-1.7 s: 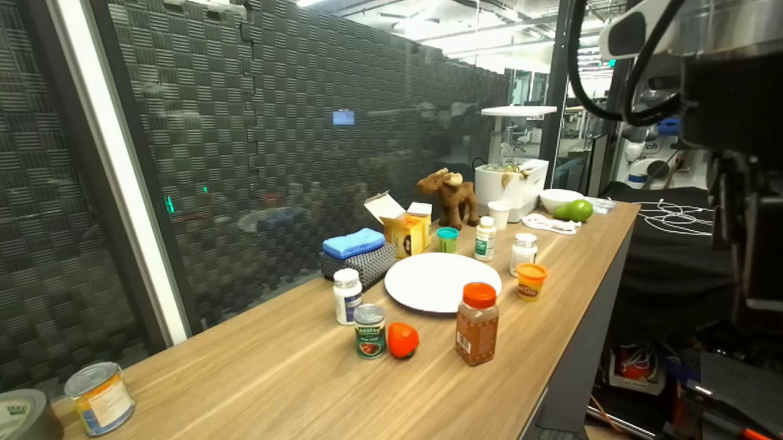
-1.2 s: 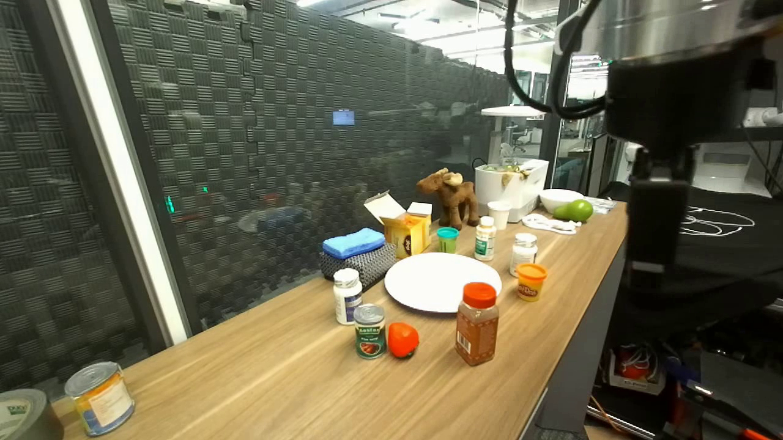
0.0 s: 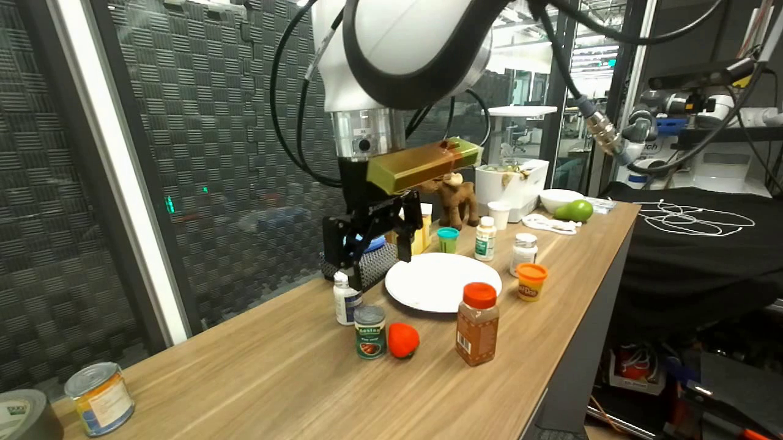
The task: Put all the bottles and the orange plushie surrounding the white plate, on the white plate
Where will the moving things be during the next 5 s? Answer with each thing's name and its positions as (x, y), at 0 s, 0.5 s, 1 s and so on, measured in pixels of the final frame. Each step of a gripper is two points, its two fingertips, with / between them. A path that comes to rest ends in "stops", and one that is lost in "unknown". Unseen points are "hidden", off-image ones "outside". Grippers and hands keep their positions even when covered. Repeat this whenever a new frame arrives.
white pill bottle with purple label: (347, 297) (347, 297) (347, 297) (338, 298) (357, 275) (391, 256) (422, 250) (431, 252) (425, 259) stops
gripper: (403, 260)/(359, 287) (379, 267)/(336, 293) (367, 275)/(337, 293) (352, 281)/(333, 292) (358, 260)/(337, 272) (428, 234)/(410, 243) (449, 233)/(431, 240) (446, 243)/(428, 248) (438, 246)/(421, 252) (435, 241)/(400, 253) (395, 254)/(348, 277)

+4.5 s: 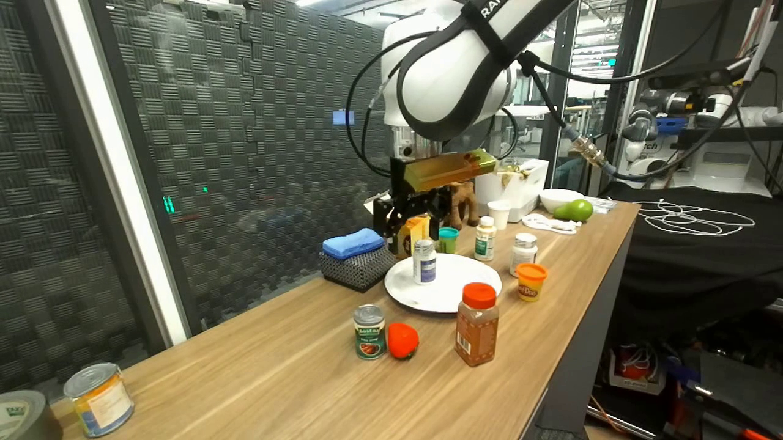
green tomato paste can: (371, 331) (371, 331) (371, 331) (371, 331) (371, 331) (371, 331) (366, 324) (387, 272) (420, 268) (429, 279) (421, 276)
gripper: (433, 239)/(397, 253) (394, 258)/(346, 282) (398, 310)/(354, 351) (399, 296)/(361, 337) (397, 296)/(361, 336) (388, 305)/(357, 338) (376, 311)/(357, 330) (395, 253)/(375, 265) (430, 256)/(411, 267) (439, 267)/(421, 277) (431, 263)/(412, 272)

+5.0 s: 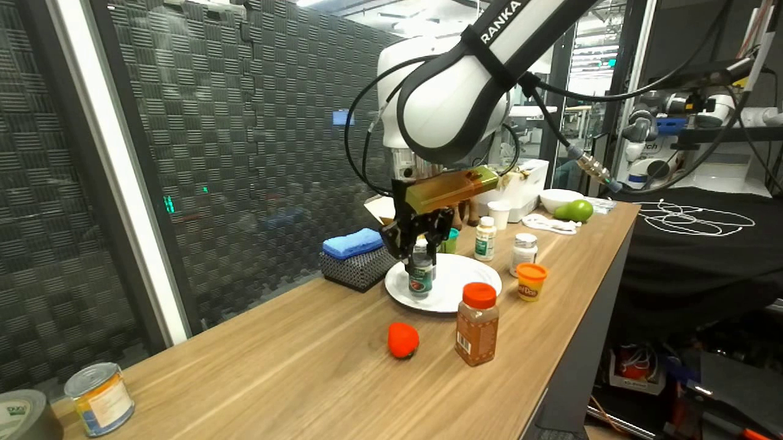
gripper: (431, 263)/(412, 272) (424, 268)/(404, 276) (421, 263)/(388, 277) (429, 248)/(382, 271) (485, 254)/(431, 281) (511, 269)/(457, 288) (513, 288)/(462, 305) (504, 317)/(479, 329) (502, 299)/(473, 315) (497, 272)/(454, 297) (477, 279)/(454, 293)

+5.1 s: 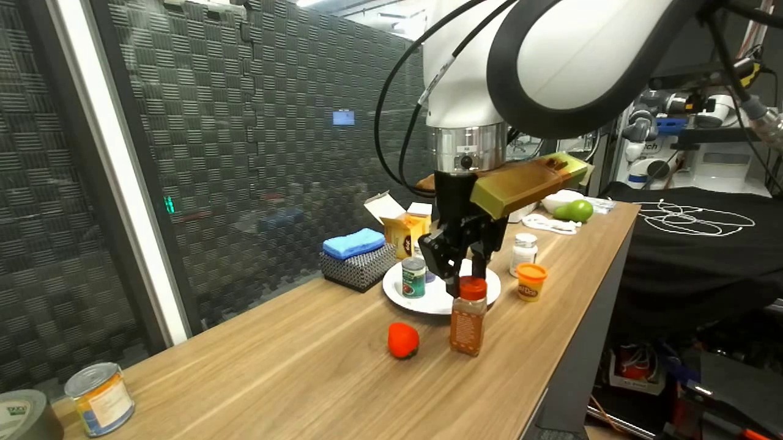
spice jar with red lid: (469, 317) (469, 315) (480, 281) (484, 247) (472, 251) (459, 247) (452, 251) stops
gripper: (476, 280)/(454, 293) (476, 279)/(454, 292) (489, 246)/(466, 258) (493, 216)/(471, 225) (482, 226)/(460, 231) (471, 223)/(450, 227) (463, 228)/(442, 232) (459, 229)/(435, 234) (456, 213)/(416, 223) (441, 209)/(395, 227) (498, 228)/(450, 250)

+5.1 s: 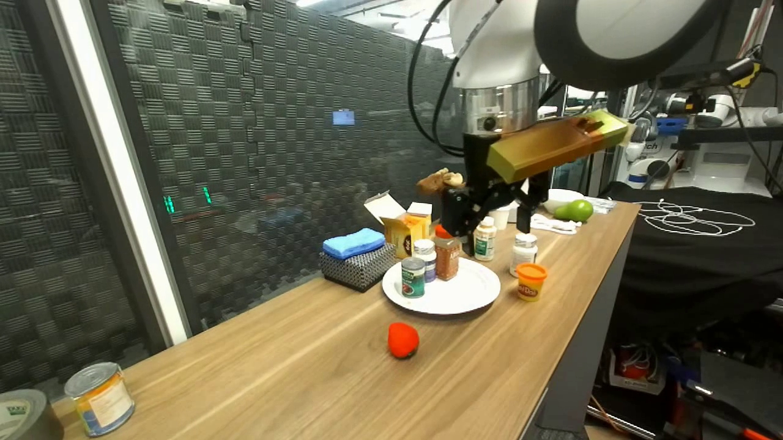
Play-Doh tub with orange lid: (530, 282) (530, 282) (530, 282) (530, 282) (530, 282) (530, 282) (529, 282) (524, 278) (509, 269) (488, 263) (473, 266)
gripper: (520, 231)/(470, 252) (566, 229)/(514, 236) (582, 234)/(533, 242) (582, 238)/(534, 246) (569, 258)/(523, 263) (552, 263)/(508, 268) (547, 279)/(509, 285) (535, 283)/(513, 287) (519, 273)/(496, 277) (495, 266)/(473, 268) (480, 270)/(459, 272)

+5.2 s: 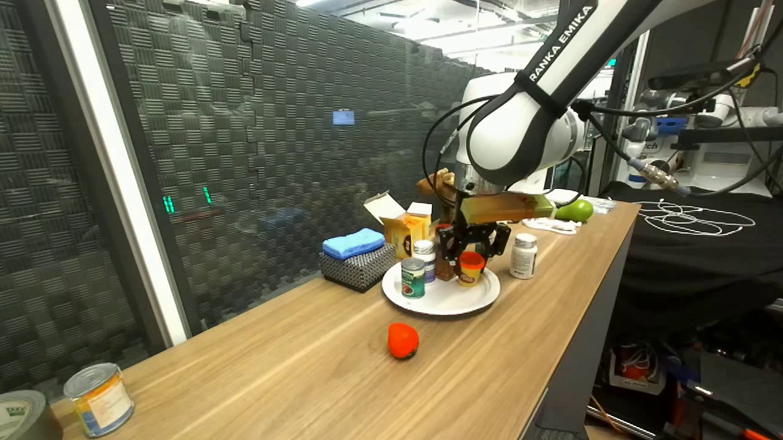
white pill bottle with grey label: (524, 255) (524, 255) (524, 255) (524, 255) (524, 255) (524, 255) (524, 255) (527, 255) (523, 258) (498, 266) (480, 271)
gripper: (479, 273)/(458, 275) (486, 263)/(447, 269) (496, 242)/(456, 246) (540, 220)/(496, 226) (564, 221)/(520, 225) (557, 228)/(514, 231) (543, 238)/(507, 241) (534, 240)/(515, 241) (537, 241)/(517, 243) (511, 255)/(490, 258) (478, 250)/(458, 252)

